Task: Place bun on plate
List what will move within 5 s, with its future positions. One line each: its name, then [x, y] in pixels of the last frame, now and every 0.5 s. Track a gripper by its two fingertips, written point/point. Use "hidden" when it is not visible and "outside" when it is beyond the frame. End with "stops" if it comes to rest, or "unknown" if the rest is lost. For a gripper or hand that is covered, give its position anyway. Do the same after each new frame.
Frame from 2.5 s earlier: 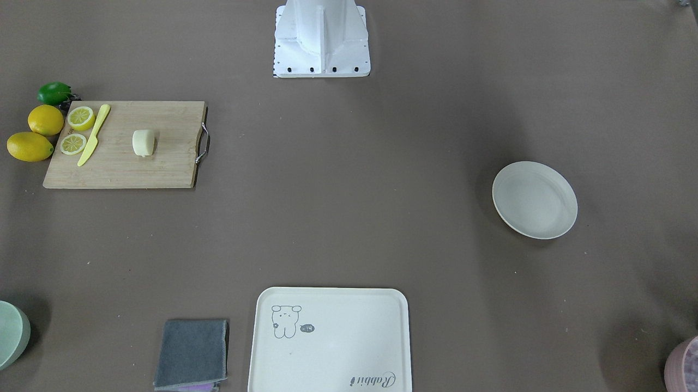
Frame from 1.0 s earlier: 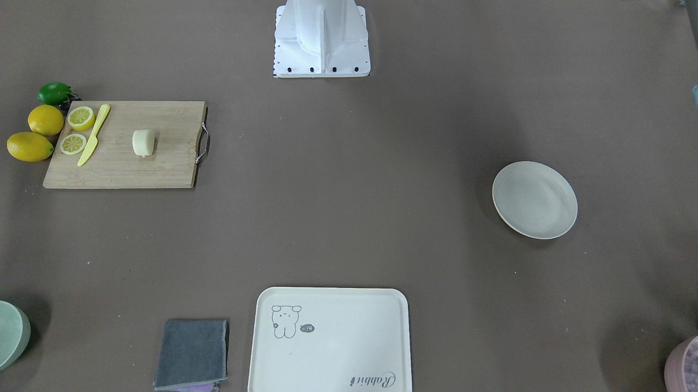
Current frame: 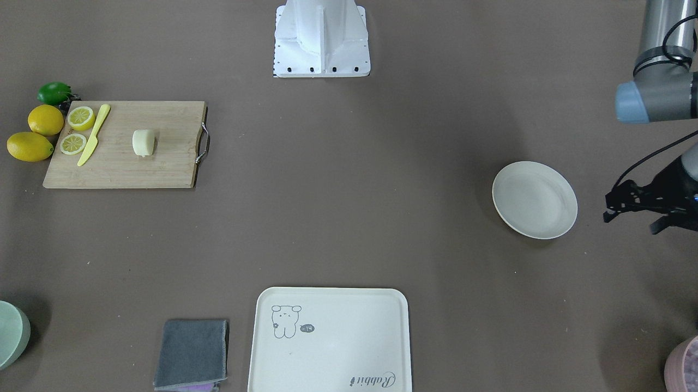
white round plate: [534, 200] [534, 200] [534, 200] [533, 201] [529, 202] [493, 203] [452, 203] [403, 193] [343, 169] [314, 159] [312, 160]
robot's left gripper: [641, 230]/[598, 219] [593, 228]/[556, 214] [590, 225]/[558, 213] [586, 223]/[561, 213] [570, 219]/[567, 218] [560, 215]/[559, 214] [530, 217]/[528, 217] [431, 204]/[429, 203] [367, 177]/[366, 176] [353, 170]/[350, 169] [383, 190]/[356, 176]

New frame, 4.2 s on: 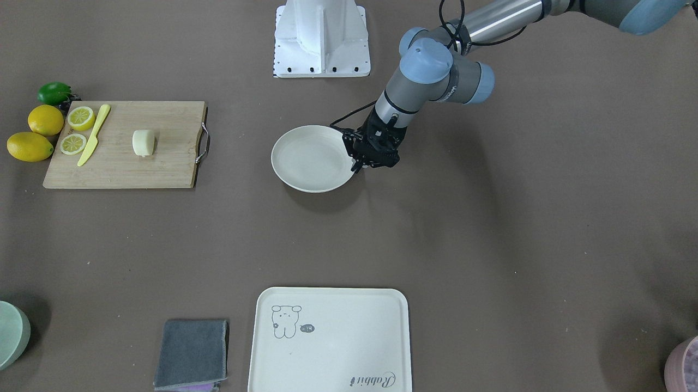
robot's left gripper: [356, 171]/[355, 171] [362, 178]/[352, 173] [410, 202]/[373, 184] [493, 228]/[452, 207] [523, 233]/[480, 213] [536, 239]/[491, 220] stops
robot's right gripper: outside outside outside outside [85, 202]/[40, 197] [158, 169]/[118, 167] [159, 148]/[119, 146] [165, 144]/[127, 142] [161, 145]/[129, 143] [152, 146]/[139, 146] [145, 152]/[139, 152]

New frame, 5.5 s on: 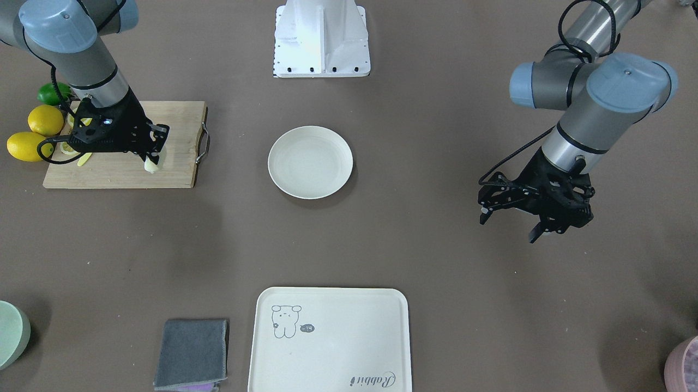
small white bun: [150, 161] [199, 158] [248, 155] [297, 152] [316, 159] [321, 166] [324, 172] [327, 177] stops
robot's left gripper: [527, 239]/[482, 221] [508, 233]/[465, 214] [497, 230]/[455, 210] [486, 227]/[445, 206] [482, 227]/[441, 205] [483, 228]/[443, 207] [483, 229]/[443, 209] [481, 230]/[441, 210] [487, 231]/[445, 212] [551, 246]/[503, 232] [654, 254]/[602, 252]
robot's right gripper: [165, 164]/[160, 164] [223, 173]/[219, 174] [270, 160]/[265, 161] [300, 155]/[296, 156] [317, 162]/[314, 163] [332, 158]/[311, 167] [337, 150]/[302, 165] [307, 157]/[269, 172] [231, 180]/[186, 195] [104, 197]/[51, 210] outside

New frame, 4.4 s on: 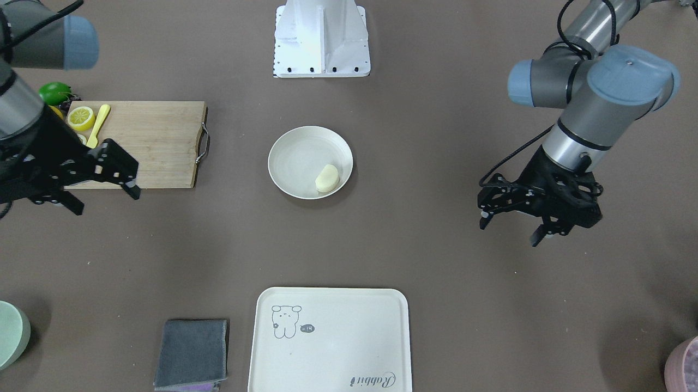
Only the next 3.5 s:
robot's left gripper: [528, 242]/[481, 226] [631, 253]/[579, 248] outside/[655, 256] outside outside outside outside outside
robot's right gripper: [138, 195]/[87, 209] [14, 194]/outside outside outside outside outside outside outside

